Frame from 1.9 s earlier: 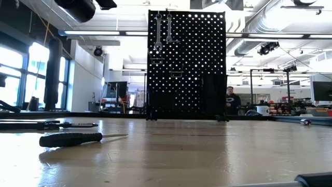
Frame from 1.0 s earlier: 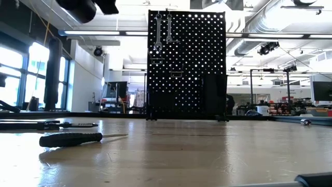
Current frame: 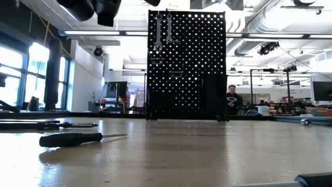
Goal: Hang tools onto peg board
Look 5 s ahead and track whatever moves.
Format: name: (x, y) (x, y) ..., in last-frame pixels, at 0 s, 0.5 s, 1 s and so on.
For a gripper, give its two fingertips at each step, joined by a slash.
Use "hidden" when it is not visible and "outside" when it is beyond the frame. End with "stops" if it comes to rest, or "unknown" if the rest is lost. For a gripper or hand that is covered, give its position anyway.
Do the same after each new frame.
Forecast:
red T-handle hex key: hidden hidden (123, 5) (125, 9) (126, 14) (127, 19) (131, 27) (131, 27) (130, 27) stops
robot's left gripper: outside outside (118, 15)/(115, 13) (120, 29)/(117, 28) (121, 30)/(118, 29) (122, 38)/(119, 38) (124, 44)/(121, 43) (125, 42)/(122, 42) (120, 44)/(117, 43) (120, 44)/(116, 43) (125, 42)/(115, 39)
robot's right gripper: outside outside (204, 3)/(205, 6) outside (137, 20)/(142, 26) (132, 26)/(134, 29) (132, 35)/(135, 38) (128, 46)/(131, 49) (127, 46)/(128, 47) (126, 44)/(126, 44) (127, 43)/(127, 43)

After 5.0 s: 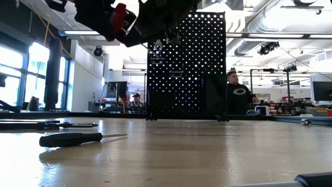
red T-handle hex key: (129, 28) (131, 9) hidden hidden hidden hidden hidden hidden hidden hidden hidden
robot's left gripper: (125, 42)/(115, 39) outside outside outside outside outside outside outside outside outside outside
robot's right gripper: (127, 43)/(127, 43) (136, 19)/(136, 19) outside outside outside outside outside outside outside outside outside

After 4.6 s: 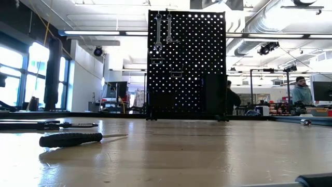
red T-handle hex key: hidden hidden (175, 1) (174, 1) (172, 2) (171, 2) (171, 3) (183, 17) (186, 20) stops
robot's left gripper: outside outside outside outside outside outside outside (186, 14)/(186, 13) (190, 8)/(189, 6) stops
robot's right gripper: outside outside outside (244, 0)/(249, 1) (239, 12)/(238, 15) (221, 10)/(219, 15) (216, 19)/(213, 25) (202, 3)/(201, 9) outside/(197, 5) (193, 2)/(193, 6) (193, 2)/(193, 5)

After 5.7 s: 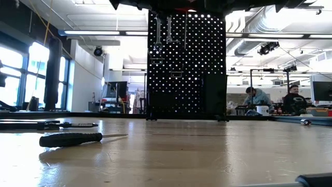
red T-handle hex key: (187, 17) (186, 16) (187, 8) (179, 12) (179, 15) (182, 19) (179, 33) (177, 39) stops
robot's left gripper: (190, 8)/(189, 6) (185, 13)/(185, 8) (154, 13)/(154, 6) (145, 18)/(142, 10) (146, 16)/(143, 7) (146, 14)/(143, 6) (149, 11)/(146, 3) stops
robot's right gripper: (191, 5)/(191, 6) (191, 7)/(191, 8) outside/(192, 0) (182, 4)/(183, 5) (182, 7)/(183, 7) (187, 12)/(188, 13) (183, 27)/(184, 28) (181, 33)/(182, 33) (180, 36)/(181, 36) stops

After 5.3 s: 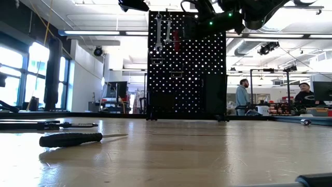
robot's left gripper: (148, 10)/(145, 1) (147, 11)/(143, 2) (145, 13)/(141, 4) (145, 13)/(141, 4) (144, 13)/(140, 4) (140, 18)/(136, 9) (139, 20)/(134, 11) (154, 42)/(149, 37) (188, 40)/(187, 35) (191, 61)/(192, 57) (177, 66)/(176, 60)
robot's right gripper: (177, 35)/(181, 36) (177, 33)/(181, 33) (179, 20)/(183, 21) (180, 31)/(185, 32) (180, 27)/(184, 27) (186, 17)/(191, 16) outside outside (227, 25)/(230, 26) (202, 25)/(205, 27) (186, 37)/(190, 39)

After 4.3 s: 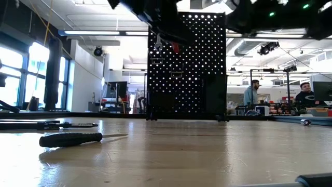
red T-handle hex key: (179, 41) (179, 41) (179, 41) (179, 41) (179, 41) (179, 39) (179, 34) (179, 29) (180, 21) (190, 5) hidden
robot's left gripper: (193, 46)/(193, 42) (182, 73)/(182, 67) (168, 45)/(164, 37) (165, 42)/(159, 33) (165, 42)/(159, 33) (165, 42)/(159, 33) (165, 42)/(159, 33) (165, 41)/(159, 32) (165, 41)/(159, 32) (166, 28)/(161, 19) outside
robot's right gripper: (214, 21)/(217, 23) (190, 33)/(193, 35) (182, 37)/(186, 39) (180, 34)/(184, 35) (180, 36)/(182, 37) (182, 32)/(183, 32) (185, 24)/(185, 24) (182, 22)/(182, 22) (183, 16)/(183, 16) outside outside

